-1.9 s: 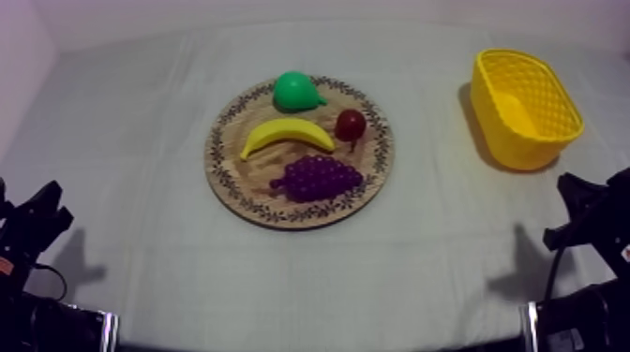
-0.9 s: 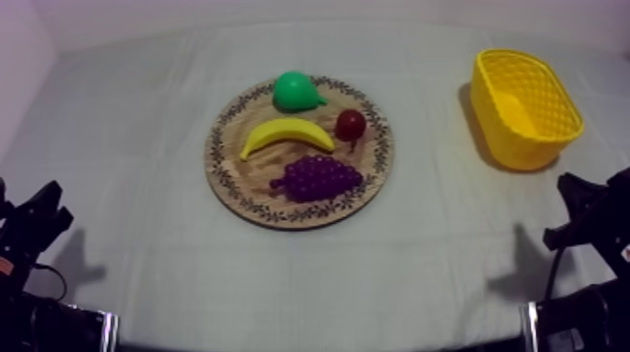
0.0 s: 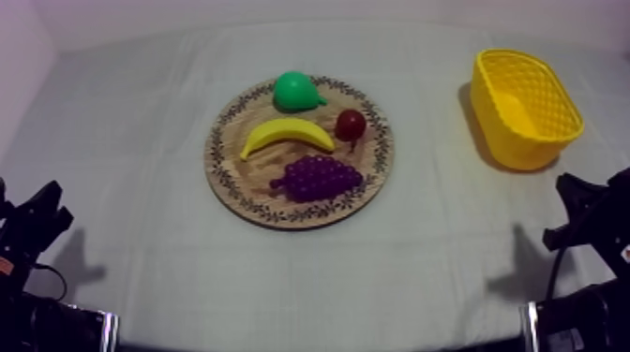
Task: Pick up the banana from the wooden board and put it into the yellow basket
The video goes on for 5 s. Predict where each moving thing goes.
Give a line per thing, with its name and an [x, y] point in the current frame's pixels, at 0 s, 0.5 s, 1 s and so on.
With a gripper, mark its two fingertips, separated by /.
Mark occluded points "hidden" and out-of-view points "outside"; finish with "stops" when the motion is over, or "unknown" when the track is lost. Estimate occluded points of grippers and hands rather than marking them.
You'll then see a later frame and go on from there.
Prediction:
right gripper: [559, 180]/[566, 175] [571, 144]/[578, 139] [582, 108]/[589, 103] [592, 80]/[598, 75] outside outside outside [357, 52]/[339, 16] [343, 48]/[330, 16] [338, 51]/[323, 29] [344, 59]/[319, 50]

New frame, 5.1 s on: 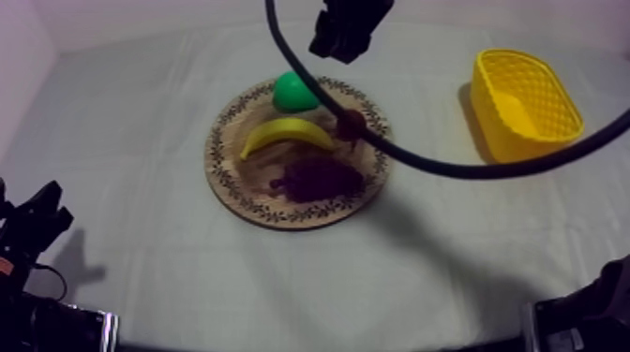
yellow banana: [287, 133] [287, 133] [287, 133] [287, 134] [287, 134] [282, 130] [364, 81] [446, 32] [508, 24] [541, 77] [540, 94]
right gripper: [343, 59]/[317, 50] [292, 99]/[280, 88] [279, 135]/[273, 117] [284, 147]/[282, 125] [285, 150]/[282, 127] [284, 144]/[282, 125] outside outside outside [541, 78]/[526, 55] [544, 79]/[528, 56]

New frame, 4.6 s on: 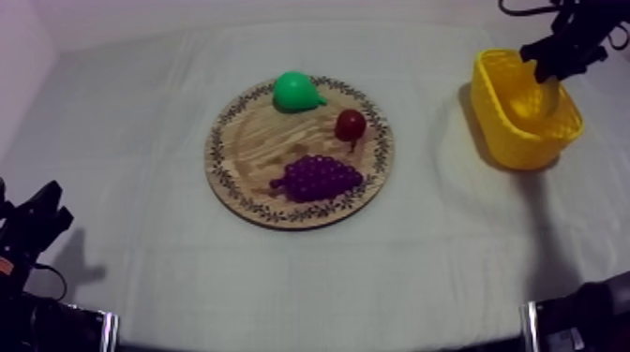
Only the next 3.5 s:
yellow banana: [547, 88] [539, 95] [530, 103] [522, 117] stops
right gripper: [541, 78]/[526, 55] [545, 79]/[529, 57] [549, 80]/[531, 58] [561, 92]/[547, 71] [560, 145]/[567, 121] [562, 178]/[570, 172] stops

